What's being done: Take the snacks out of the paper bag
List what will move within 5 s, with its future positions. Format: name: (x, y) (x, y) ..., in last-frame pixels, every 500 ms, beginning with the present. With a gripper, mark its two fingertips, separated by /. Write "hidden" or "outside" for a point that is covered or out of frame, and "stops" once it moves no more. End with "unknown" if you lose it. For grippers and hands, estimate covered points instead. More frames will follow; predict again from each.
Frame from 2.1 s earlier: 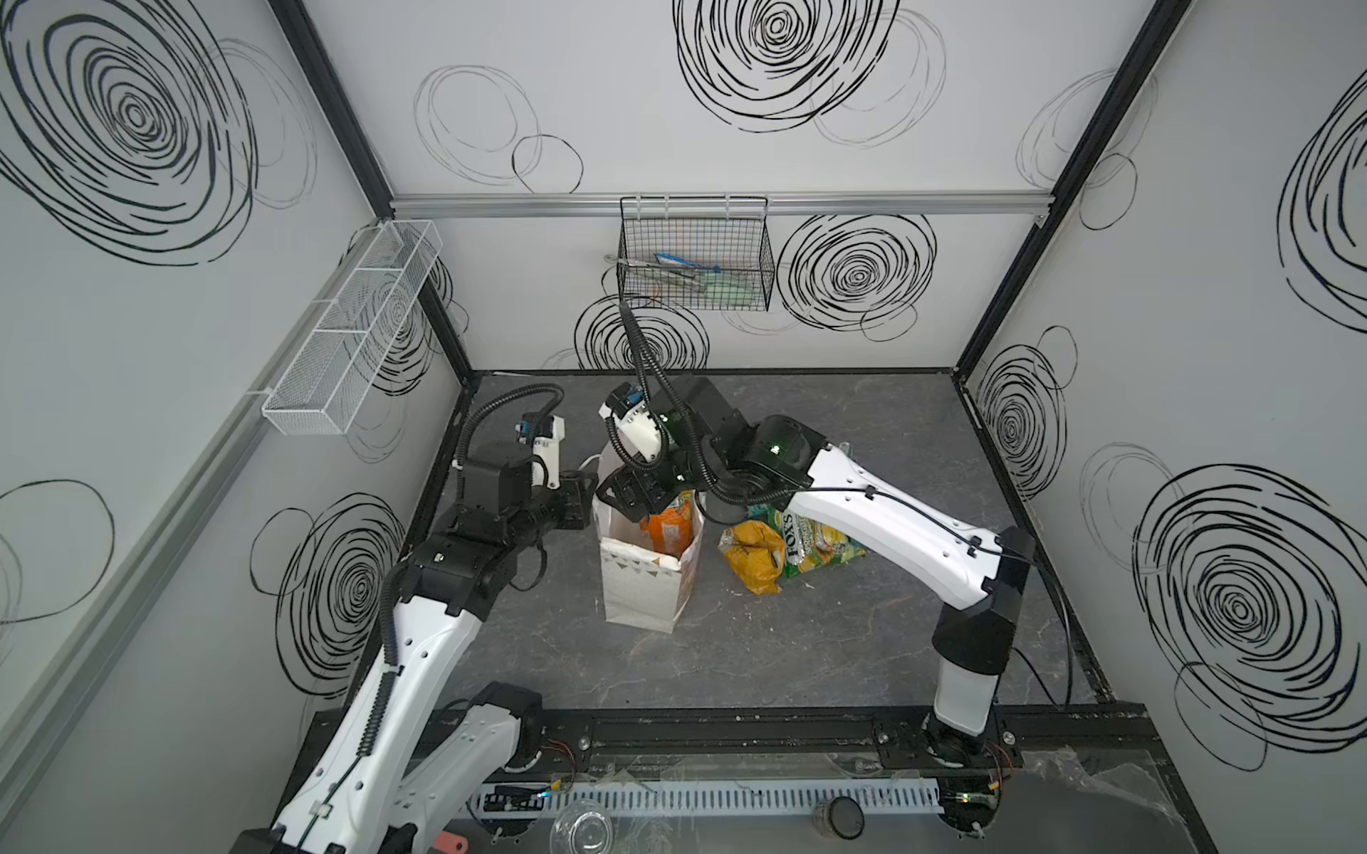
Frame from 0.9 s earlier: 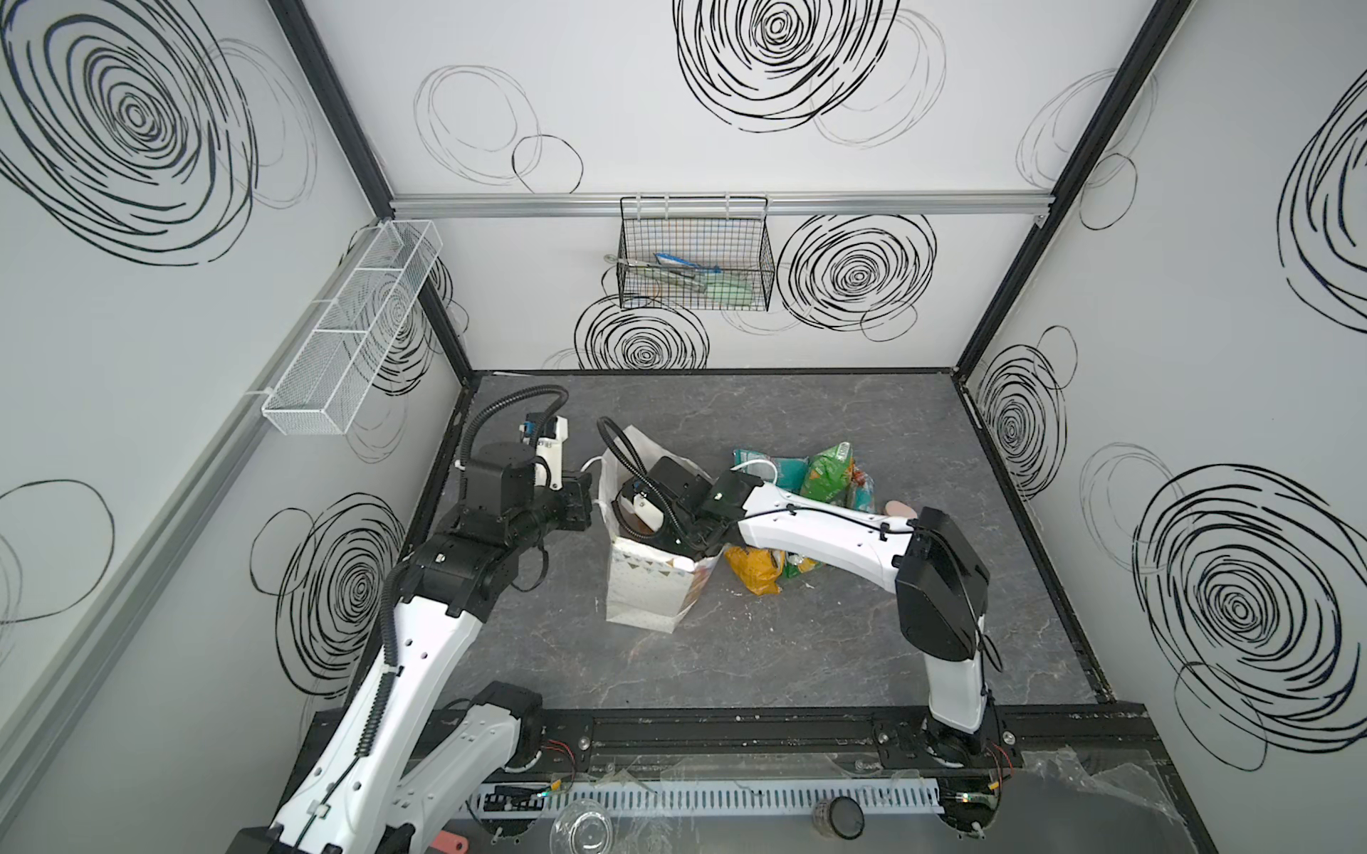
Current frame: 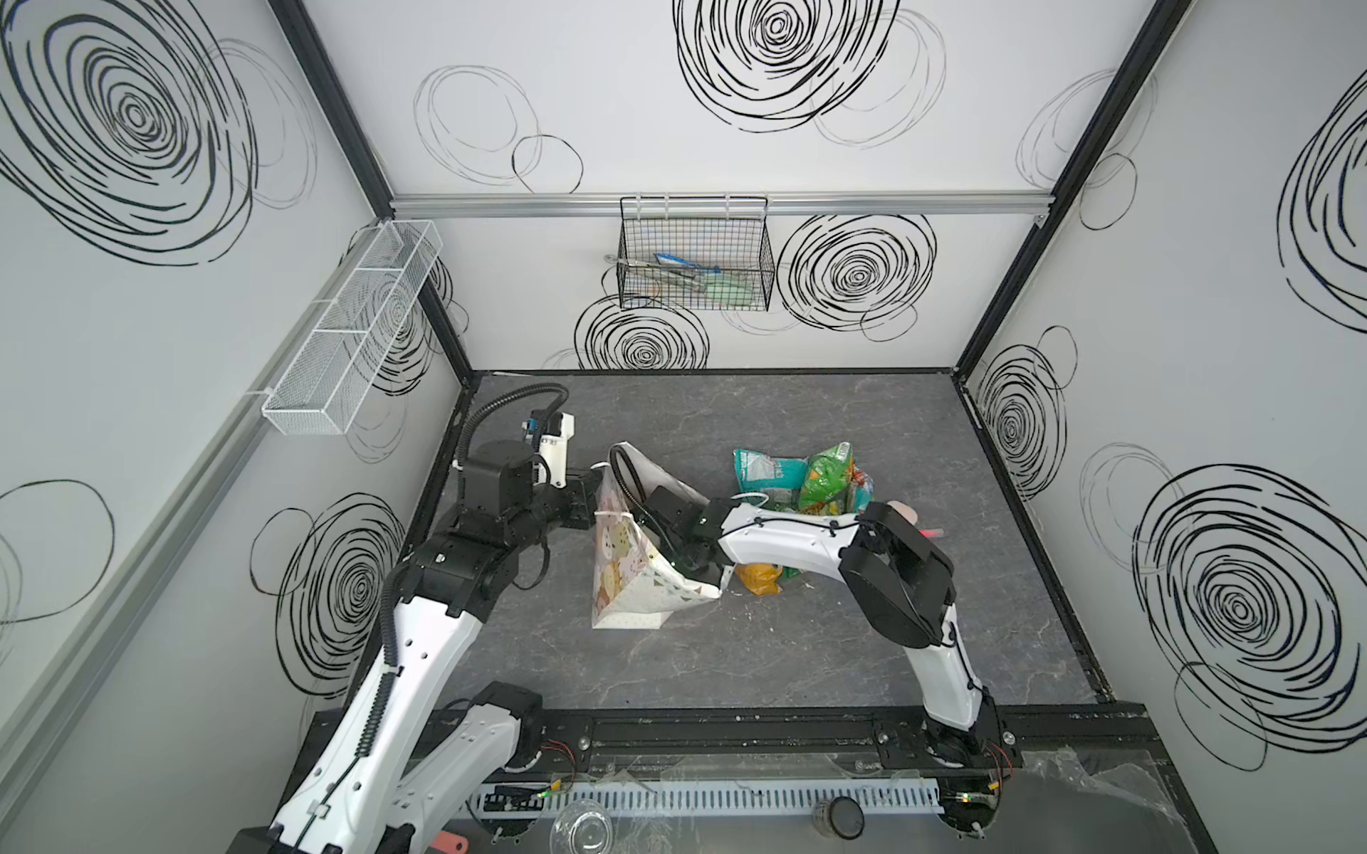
white paper bag: (647, 547) (636, 542) (652, 534) (681, 553) (675, 546) (671, 547) (675, 562) (679, 573) (676, 565) (673, 555) (671, 547)
left gripper: (600, 497)/(600, 508) (609, 491)/(609, 502) (611, 478)/(611, 489) (634, 468)/(632, 476) (669, 485)/(667, 493) (688, 509)/(686, 518) (683, 535)/(682, 543) (686, 538)/(686, 547) (685, 523)/(685, 532) (683, 508)/(683, 517) (683, 494)/(683, 503)
right gripper: (622, 538)/(639, 562) (611, 532)/(628, 555) (624, 523)/(641, 544) (634, 500)/(658, 525) (680, 536)/(698, 567) (691, 565)/(706, 600) (664, 582)/(681, 619) (660, 580)/(678, 612) (649, 550)/(659, 579) (642, 537)/(650, 563) (641, 531)/(647, 554)

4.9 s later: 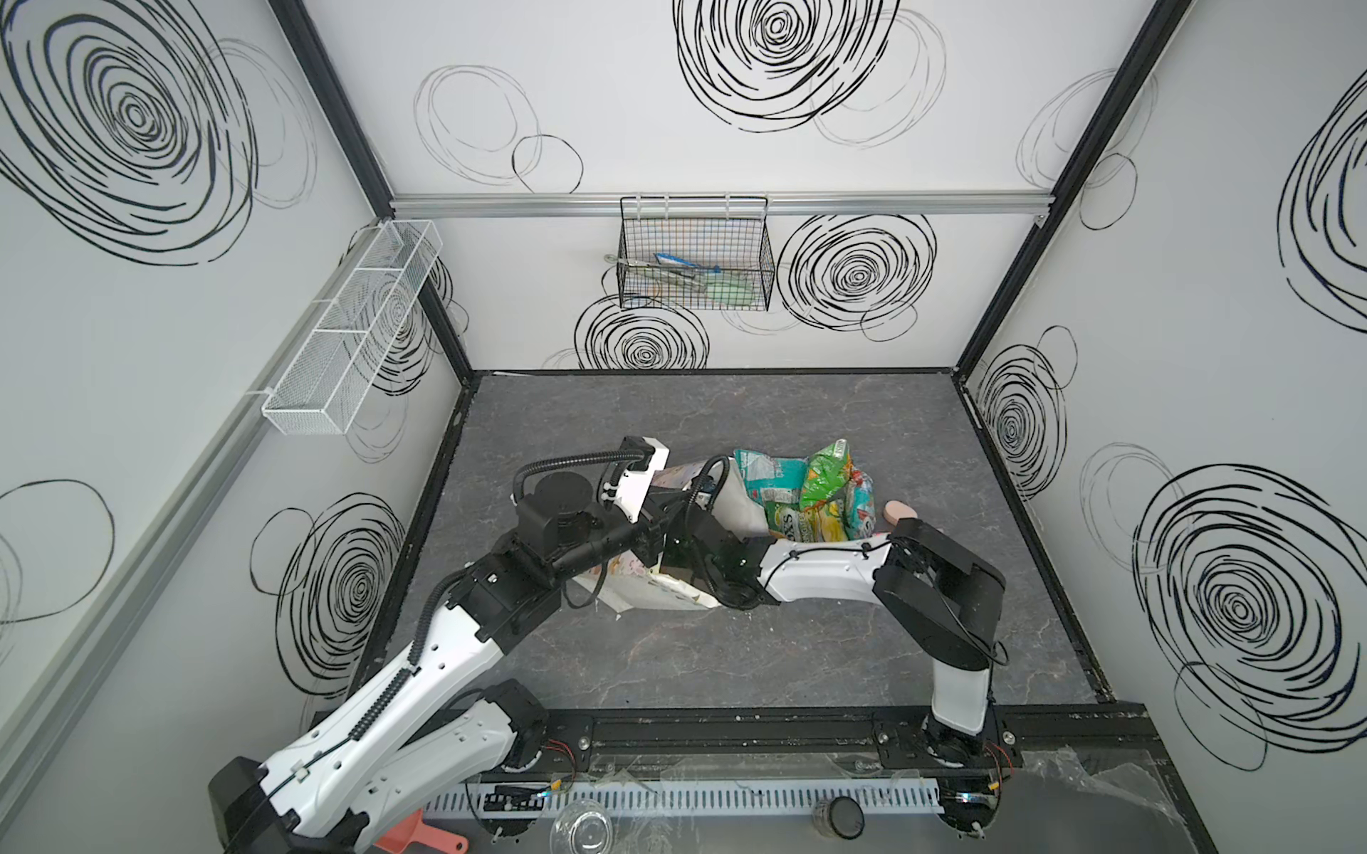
white paper bag: (671, 547) (671, 549) (666, 547) (659, 544) (667, 540) (711, 495) (675, 493) (668, 494) stops
orange snack packet: hidden hidden hidden (682, 489) (714, 456) (822, 382) (886, 403) (845, 460) (810, 499) (774, 508) (758, 512)
left gripper: (683, 495)/(683, 504) (681, 489)/(681, 497) (675, 489)/(675, 497) (672, 484)/(672, 492) (676, 473)/(677, 482) (668, 449)/(670, 457) (623, 467)/(627, 476) (609, 475)/(615, 494) (594, 482)/(599, 522) (545, 482)/(565, 527) (495, 498)/(529, 528)
right gripper: (639, 532)/(645, 555) (656, 529)/(660, 547) (671, 523)/(673, 534) (683, 497)/(685, 506) (721, 468)/(721, 476) (842, 391)/(837, 397) (905, 408)/(900, 415) (863, 454)/(859, 463) (831, 480)/(827, 491) (849, 469)/(863, 503) (927, 487)/(916, 517)

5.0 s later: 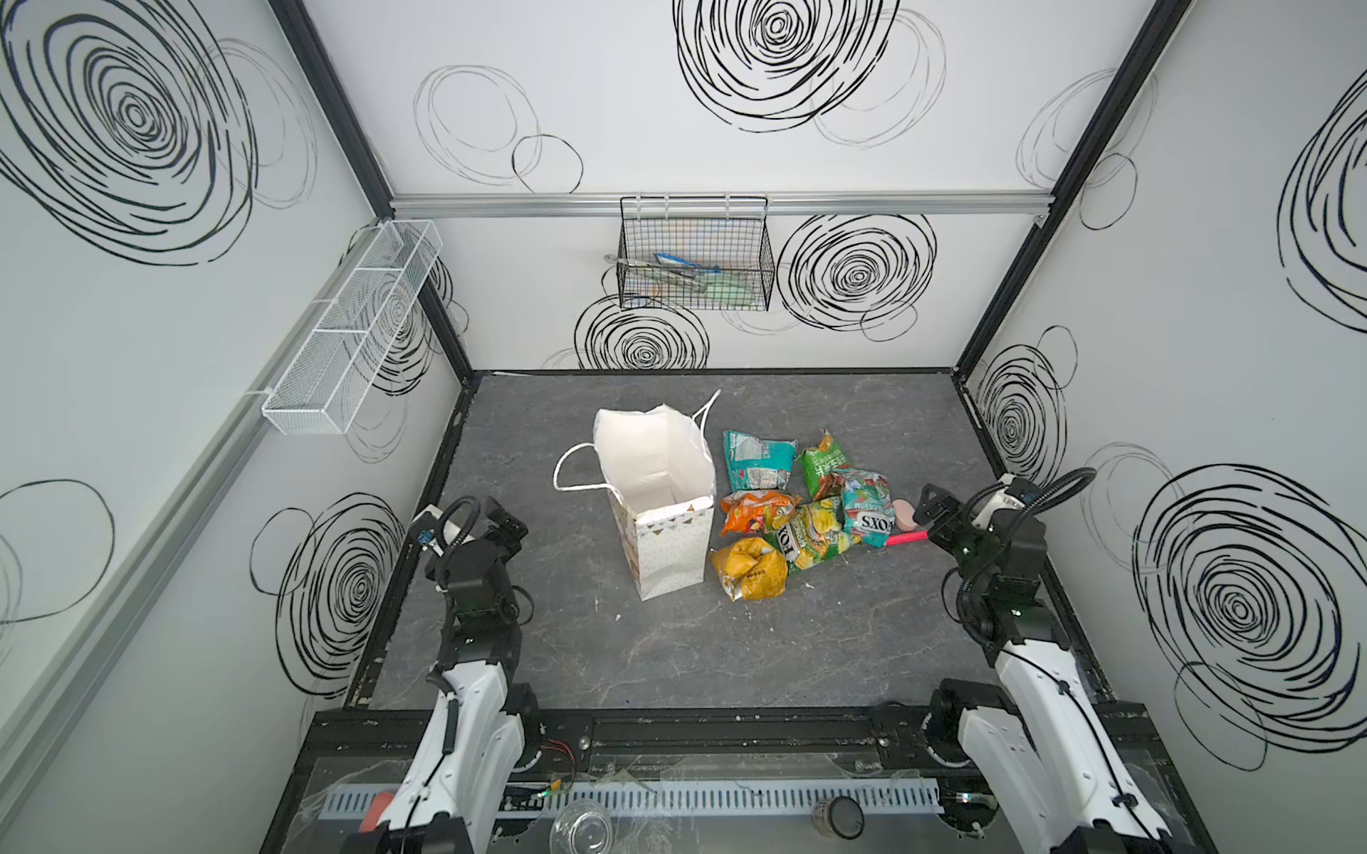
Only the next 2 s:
left gripper: (491, 500)/(525, 529) (549, 480)/(579, 510) stops
right gripper: (927, 487)/(916, 517) (925, 497)/(914, 523) (889, 480)/(876, 512) (899, 489)/(886, 519) (899, 489)/(886, 519)

